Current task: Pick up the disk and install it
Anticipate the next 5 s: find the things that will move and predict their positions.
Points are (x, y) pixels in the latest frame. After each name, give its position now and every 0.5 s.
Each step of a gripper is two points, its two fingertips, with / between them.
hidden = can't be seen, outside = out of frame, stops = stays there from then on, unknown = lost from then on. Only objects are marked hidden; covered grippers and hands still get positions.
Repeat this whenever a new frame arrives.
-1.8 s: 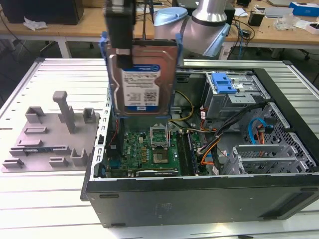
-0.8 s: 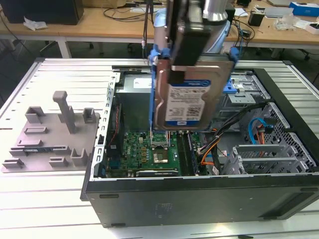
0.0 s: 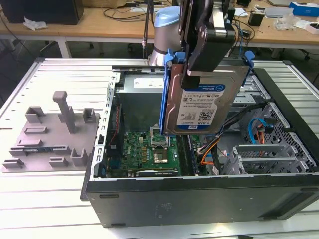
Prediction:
hard drive in blue caddy: (202, 97) (203, 97) (203, 97) (203, 97) (202, 96) (205, 97) (210, 97) (218, 98) (227, 99) (236, 99) (248, 101)
gripper: (187, 81)/(191, 93) (188, 81)/(191, 93) (188, 81)/(192, 93) (188, 81)/(192, 93) (187, 80)/(191, 93) (188, 81)/(192, 93) (192, 81)/(196, 93) (198, 81)/(202, 93) (209, 81)/(214, 93) (219, 82)/(225, 94) (231, 84)/(237, 96)

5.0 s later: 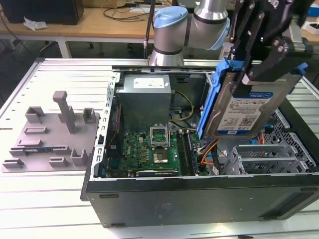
hard drive in blue caddy: (248, 101) (259, 104) (270, 107) (282, 109) (288, 109) (294, 109) (297, 110) stops
gripper: (231, 84)/(237, 96) (243, 86)/(250, 99) (255, 89)/(263, 101) (268, 89)/(277, 102) (277, 89)/(286, 102) (281, 90)/(290, 102) (284, 90)/(293, 102) stops

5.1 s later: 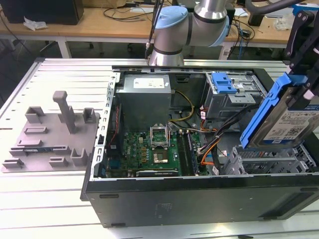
hard drive in blue caddy: (297, 112) (297, 113) (296, 115) (295, 117) (294, 118) (293, 119) (292, 121) (290, 123) (288, 125) (286, 128) (283, 131)
gripper: (285, 92)/(294, 104) (284, 93)/(293, 105) (284, 95)/(293, 107) (284, 96)/(293, 109) (283, 98)/(292, 110) (283, 99)/(291, 112) (282, 101)/(290, 113) (281, 103)/(289, 115) (280, 105)/(288, 118) (278, 109)/(286, 121) (277, 112)/(285, 125)

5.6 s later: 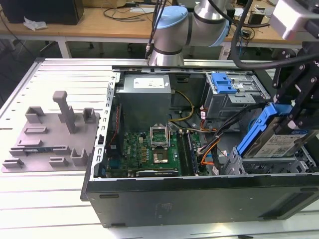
hard drive in blue caddy: (281, 135) (272, 146) (263, 158) (256, 167) stops
gripper: (276, 116)/(284, 128) (275, 119)/(282, 132) (274, 121)/(282, 133) (273, 117)/(284, 136) (273, 117)/(284, 136) (273, 117)/(284, 136) (273, 117)/(284, 136) (266, 107)/(276, 124) (273, 100)/(284, 115) (285, 99)/(297, 115) (292, 105)/(305, 119)

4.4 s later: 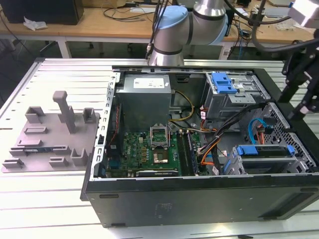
gripper: (283, 99)/(295, 115) (291, 103)/(303, 118) (293, 106)/(305, 121) (293, 106)/(304, 121) (296, 106)/(307, 120) (292, 103)/(303, 116) (291, 104)/(301, 116) (289, 106)/(297, 118) (287, 107)/(296, 118) (284, 108)/(292, 119) (279, 106)/(287, 116)

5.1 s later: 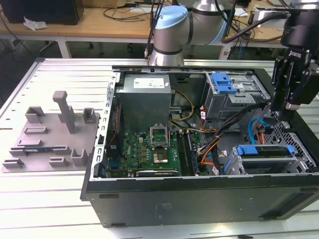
gripper: (279, 107)/(287, 116) (278, 106)/(286, 114) (275, 107)/(283, 114) (272, 105)/(280, 113) (271, 109)/(276, 113) (271, 111)/(275, 115) (271, 112)/(276, 116) stops

